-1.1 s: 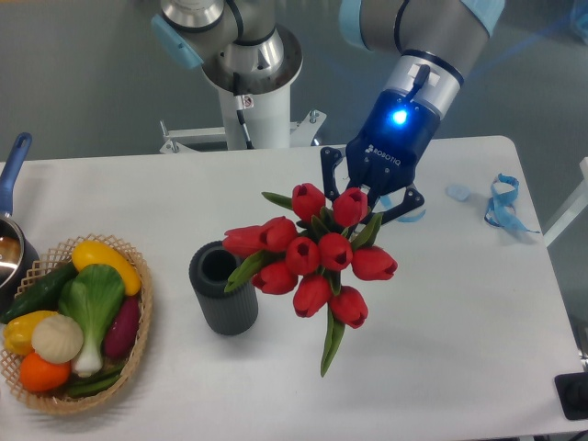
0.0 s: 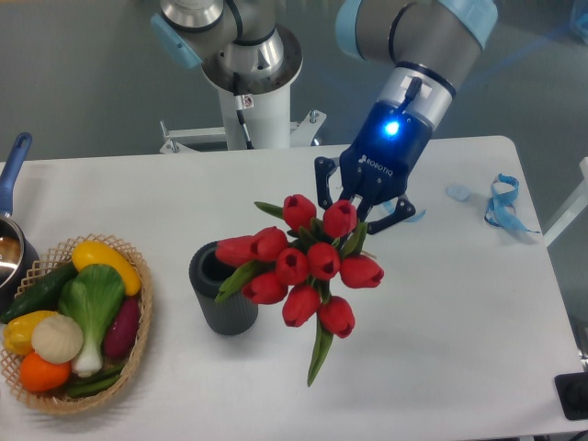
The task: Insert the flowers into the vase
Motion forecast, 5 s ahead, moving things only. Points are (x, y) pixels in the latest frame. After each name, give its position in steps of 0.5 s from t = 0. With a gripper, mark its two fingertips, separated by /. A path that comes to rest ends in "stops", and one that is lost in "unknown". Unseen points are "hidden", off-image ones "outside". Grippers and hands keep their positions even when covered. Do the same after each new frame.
red tulip bouquet: (306, 266) (269, 242) (225, 176) (191, 173) (177, 191) (180, 213) (185, 235) (190, 249) (196, 264) stops
gripper: (331, 254)/(325, 250) (297, 254)/(291, 250) (244, 208)/(239, 203) (209, 202)/(205, 197) (197, 221)/(193, 216) (202, 239)/(198, 234) (205, 251)/(201, 245) (210, 261)/(205, 255) (221, 271)/(204, 248) (236, 278)/(204, 236) (275, 263)/(237, 225)

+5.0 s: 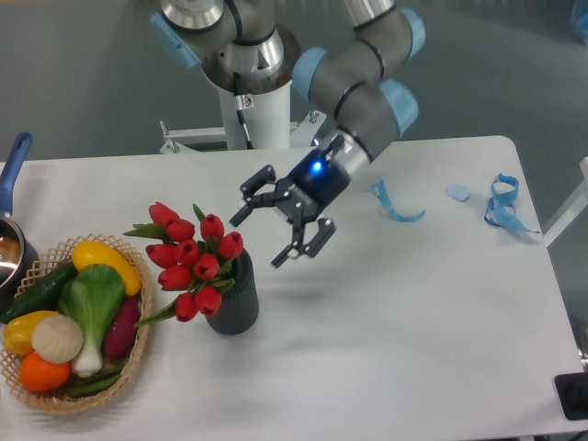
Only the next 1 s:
gripper: (275, 263)/(237, 225) (366, 208)/(316, 187) (453, 163)/(392, 153)

